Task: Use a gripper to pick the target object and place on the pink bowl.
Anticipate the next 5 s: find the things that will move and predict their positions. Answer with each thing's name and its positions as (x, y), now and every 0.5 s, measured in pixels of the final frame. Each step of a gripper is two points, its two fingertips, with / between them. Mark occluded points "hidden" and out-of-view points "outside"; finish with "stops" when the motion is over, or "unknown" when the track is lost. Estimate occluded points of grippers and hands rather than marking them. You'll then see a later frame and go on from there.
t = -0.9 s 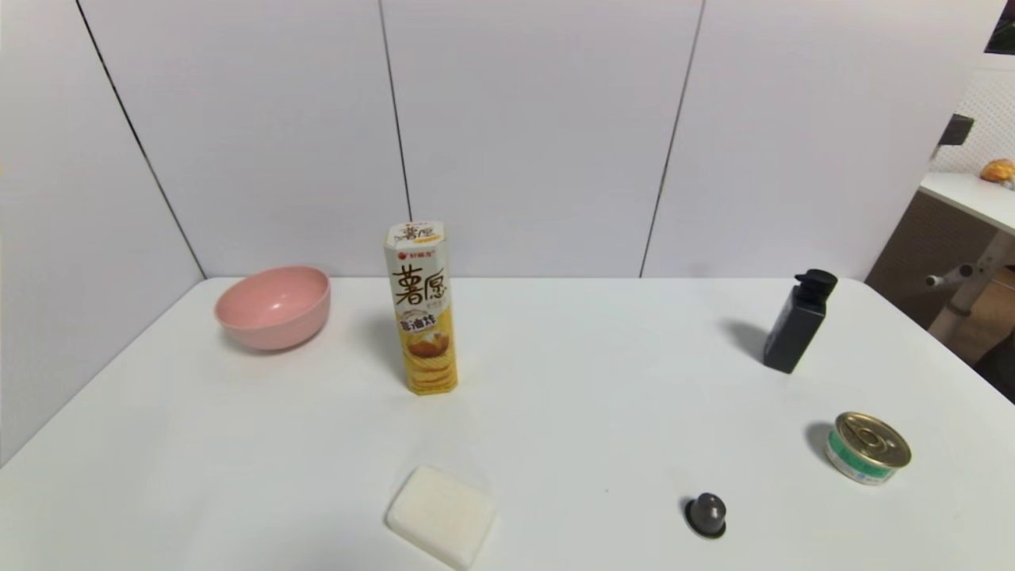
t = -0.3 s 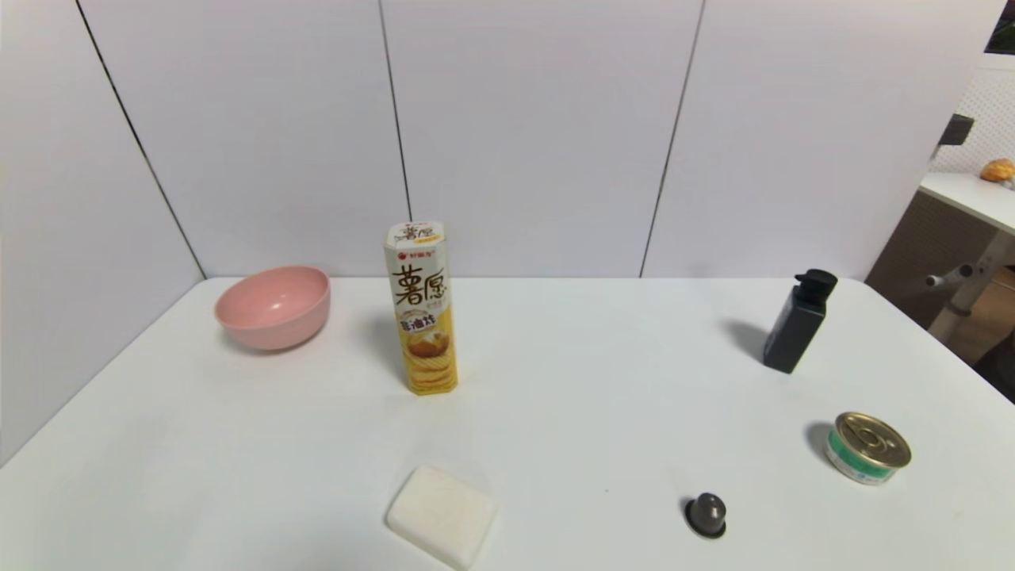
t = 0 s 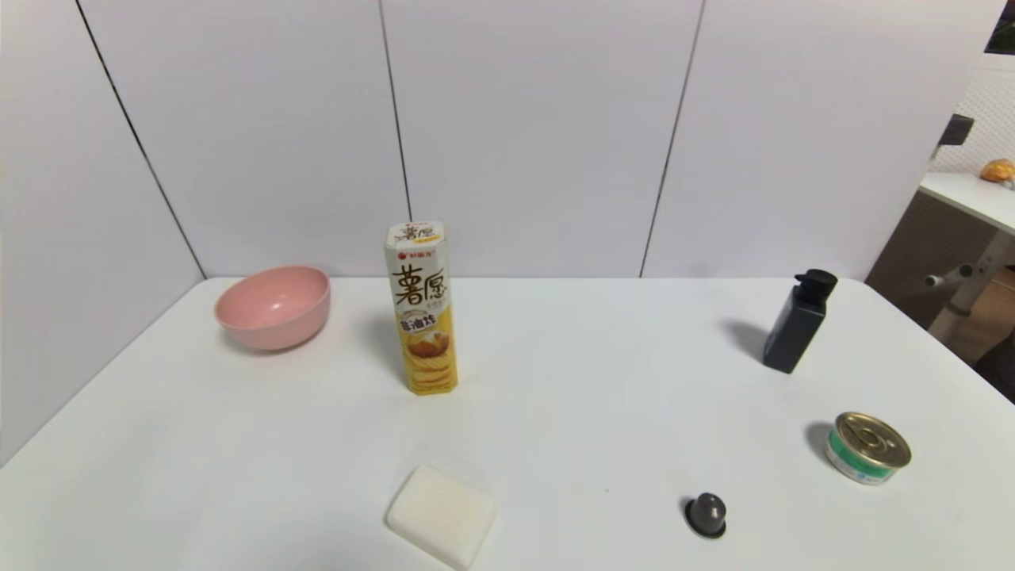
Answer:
yellow and white potato chip box: (422, 309) (422, 309) (422, 309) (422, 309) (448, 305) (443, 306) (440, 304) (438, 294) (368, 241) (211, 156) (227, 190)
robot's left gripper: outside outside/(46, 511) (87, 241)/(185, 270) (350, 237)/(425, 265) (428, 266)/(493, 293) (429, 284)/(492, 306) (420, 278)/(482, 294) (433, 280)/(467, 288) (380, 205)/(418, 210) (200, 142)/(244, 145) (224, 178)/(263, 180)

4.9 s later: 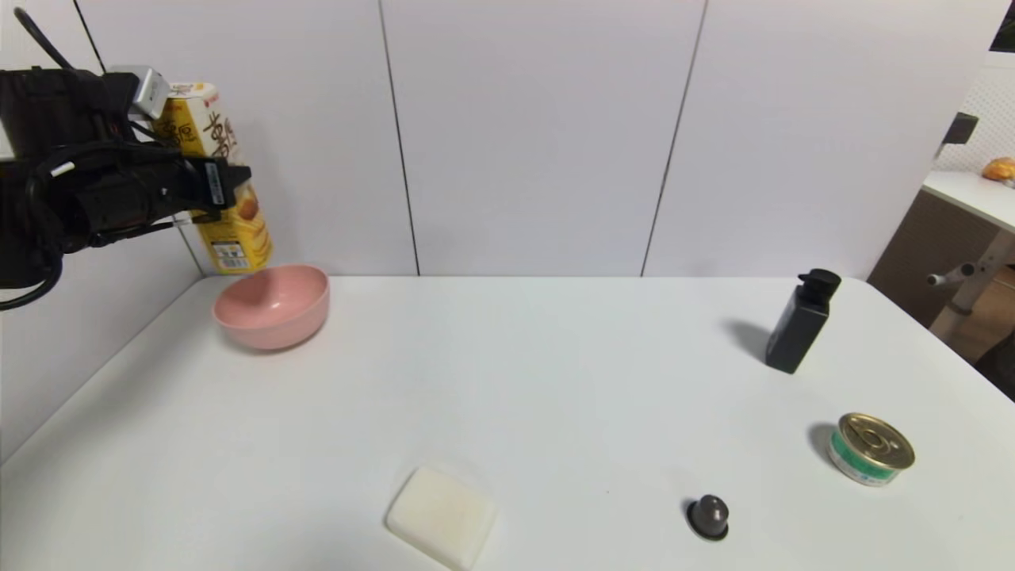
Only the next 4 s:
yellow and white potato chip box: (214, 178) (262, 222) (264, 243) (263, 255) stops
robot's left gripper: (211, 167)/(251, 169) (253, 208)/(292, 210) (250, 205)/(306, 209) (174, 125)/(254, 127) (2, 239)/(118, 243) outside outside stops

